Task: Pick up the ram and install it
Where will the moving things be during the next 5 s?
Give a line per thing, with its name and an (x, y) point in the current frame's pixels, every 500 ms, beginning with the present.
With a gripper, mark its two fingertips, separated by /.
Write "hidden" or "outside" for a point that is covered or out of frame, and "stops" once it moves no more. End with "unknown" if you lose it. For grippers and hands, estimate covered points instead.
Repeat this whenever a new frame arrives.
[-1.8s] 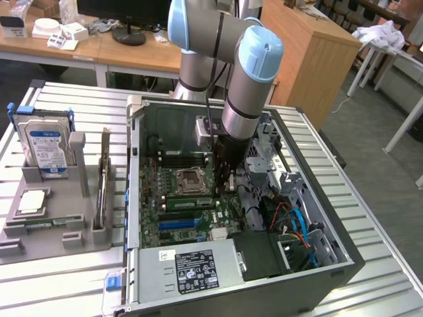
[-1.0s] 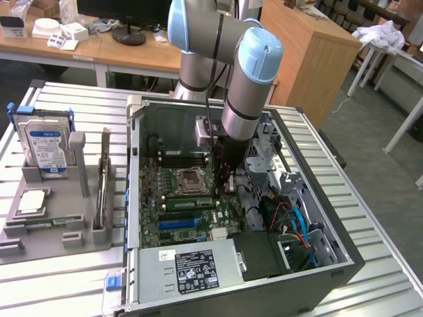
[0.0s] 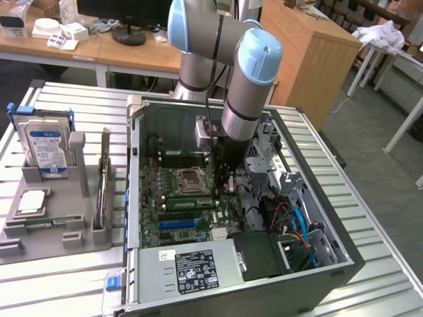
black robot gripper: (215, 199)/(215, 196) (215, 199)/(215, 197) (215, 199)/(215, 197) (215, 198)/(215, 195) (216, 195)/(216, 193) (218, 191)/(218, 189) (219, 190)/(219, 187) (215, 190)/(215, 187) (206, 190)/(206, 187) (198, 190)/(198, 187) (193, 190)/(193, 188)

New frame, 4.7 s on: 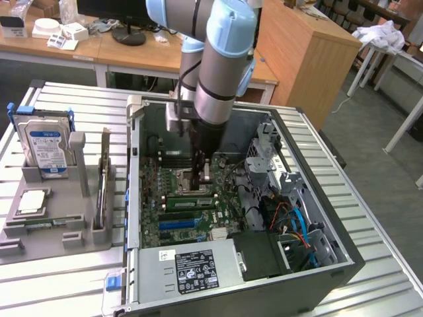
black robot gripper: (194, 190)/(194, 188) (192, 190)/(192, 188) (189, 191)/(189, 188) (187, 191)/(187, 188) (185, 191)/(185, 188) (185, 192)/(185, 190) stops

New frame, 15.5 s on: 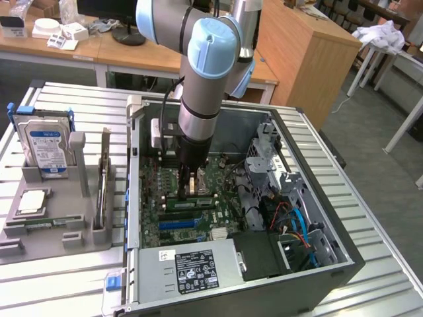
black robot gripper: (182, 200)/(182, 197) (182, 201)/(182, 198) (182, 201)/(182, 198) (182, 201)/(182, 198) (182, 199)/(182, 197) (183, 198)/(183, 195) (183, 197)/(183, 194) (184, 192)/(184, 189) (185, 185)/(185, 182) (186, 178)/(186, 175) (187, 171)/(187, 168)

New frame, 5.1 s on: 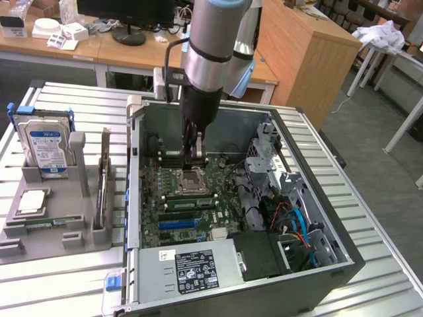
black robot gripper: (187, 170)/(187, 167) (188, 164)/(188, 162) (189, 159)/(189, 156) (190, 153)/(190, 151) (190, 152)/(190, 149) (192, 151)/(192, 149) (196, 151)/(196, 149) (200, 151)/(200, 149) (204, 151)/(204, 149) stops

